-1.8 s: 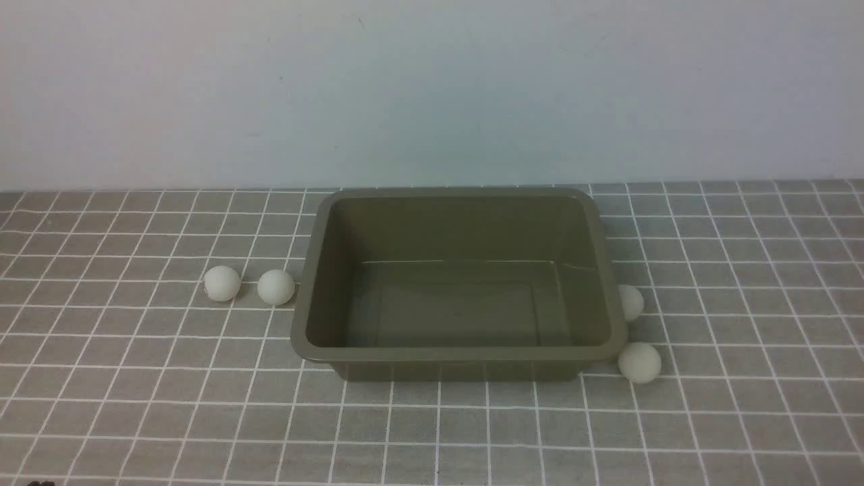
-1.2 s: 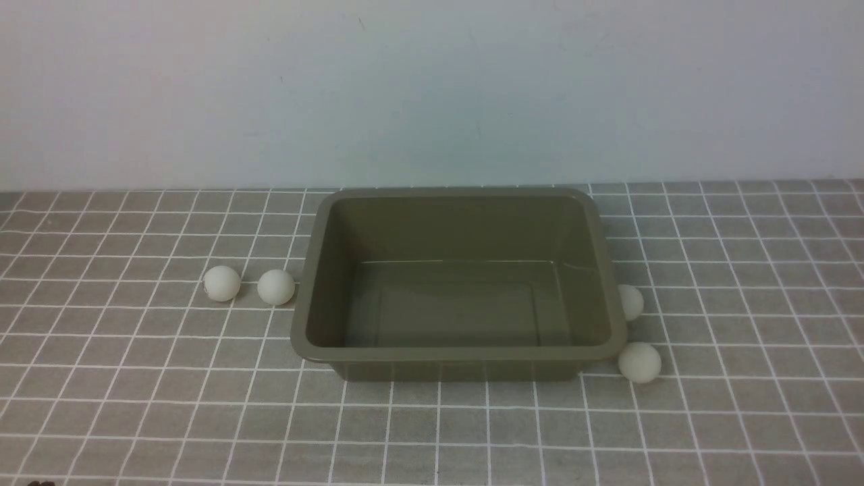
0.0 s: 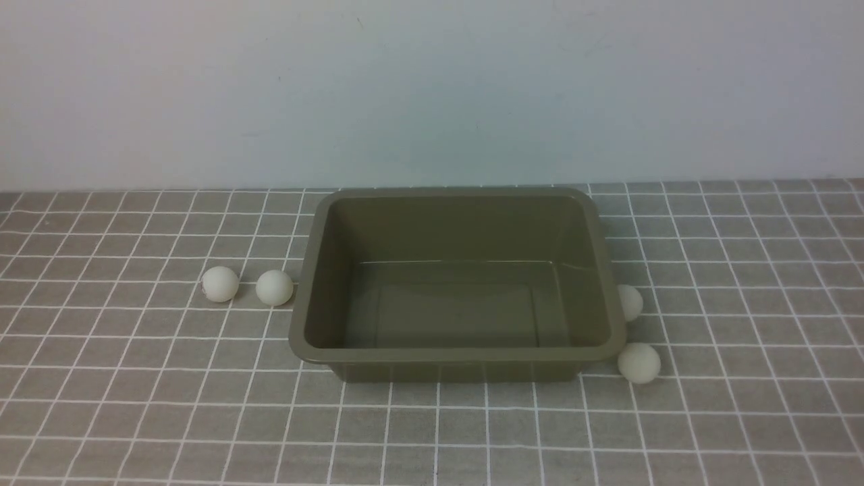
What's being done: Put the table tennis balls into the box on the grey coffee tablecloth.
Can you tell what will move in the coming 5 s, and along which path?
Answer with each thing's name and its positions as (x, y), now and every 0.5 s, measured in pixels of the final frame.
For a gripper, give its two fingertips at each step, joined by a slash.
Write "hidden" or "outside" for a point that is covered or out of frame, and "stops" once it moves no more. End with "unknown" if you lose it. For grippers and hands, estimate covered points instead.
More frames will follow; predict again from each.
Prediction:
white table tennis ball: (221, 282) (221, 282) (221, 282) (221, 282) (205, 258) (254, 233) (381, 263) (465, 336) (513, 318) (522, 320) (490, 301)
white table tennis ball: (640, 362) (640, 362) (640, 362) (640, 362) (640, 362) (640, 362) (640, 362) (641, 363) hidden (545, 288) (545, 289)
robot's left gripper: outside (121, 297)/(121, 297) (197, 297)/(197, 297) (202, 253)/(219, 254) (203, 284)/(239, 286) (230, 178)/(262, 176) (366, 253)/(412, 266) (295, 165)/(300, 167) (185, 154)/(185, 154) (199, 200)/(199, 200) (228, 245)/(240, 246)
robot's right gripper: outside outside outside outside outside outside (709, 344)/(725, 341) (629, 358)/(683, 352) (651, 318)/(687, 316) (524, 259)/(564, 251) (610, 201)/(659, 180)

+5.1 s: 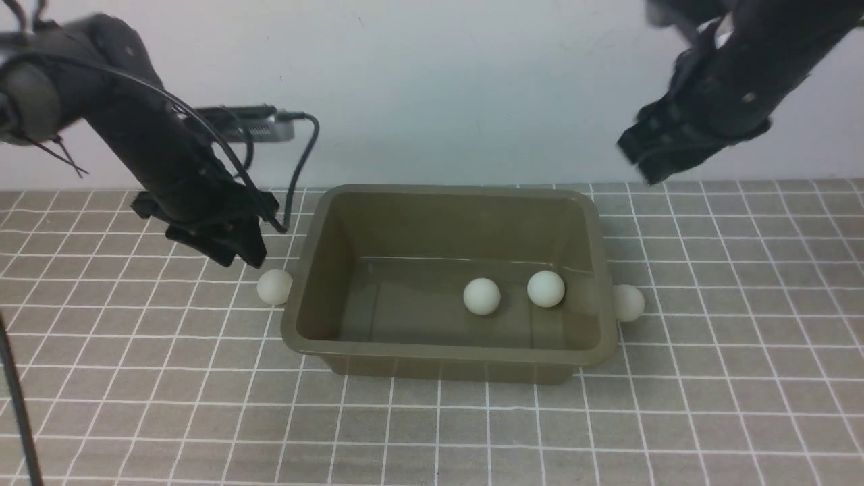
white table tennis ball: (482, 296) (465, 296) (448, 296) (441, 301) (450, 313) (515, 329) (545, 328) stops
white table tennis ball: (275, 286) (265, 285) (255, 283) (282, 289) (365, 306) stops
white table tennis ball: (625, 302) (625, 302) (625, 302) (625, 302) (625, 302) (633, 276) (624, 184) (502, 240) (438, 264) (398, 261) (401, 293)
white table tennis ball: hidden hidden hidden hidden hidden hidden (258, 292) (233, 293) (224, 296) hidden (393, 255)
robot's left gripper: (236, 258)/(259, 260) (251, 280)/(288, 286) (244, 285)/(273, 291) (247, 207)/(277, 211) (377, 241)/(413, 251) (299, 166)/(311, 169) (223, 203)/(223, 203) (192, 244)/(208, 248) (198, 302)/(244, 310) (233, 204)/(265, 209) (377, 247)/(409, 261)
robot's right gripper: (653, 169)/(689, 153) (786, 97)/(805, 93) (763, 100)/(781, 97) (760, 155)/(777, 155) (639, 278)/(691, 281) (617, 301)/(646, 301) (572, 169)/(604, 168) (536, 197)/(595, 184) (584, 71)/(642, 58) (675, 65)/(731, 47) outside

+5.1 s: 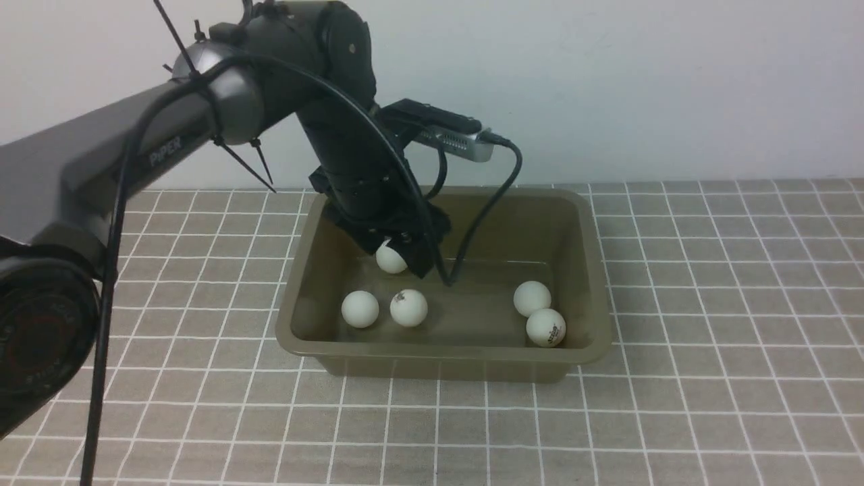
white table tennis ball: (409, 308) (440, 327) (461, 328) (469, 317) (465, 308) (463, 300) stops
white table tennis ball: (393, 255) (425, 262) (453, 266) (478, 266) (497, 265) (500, 265) (479, 266) (472, 267) (480, 267) stops
robot's left gripper: (381, 251)/(421, 271) (395, 122)/(396, 123) (214, 43)/(214, 43) (178, 293)/(178, 293) (173, 321)/(173, 321) (10, 375)/(10, 375) outside stops

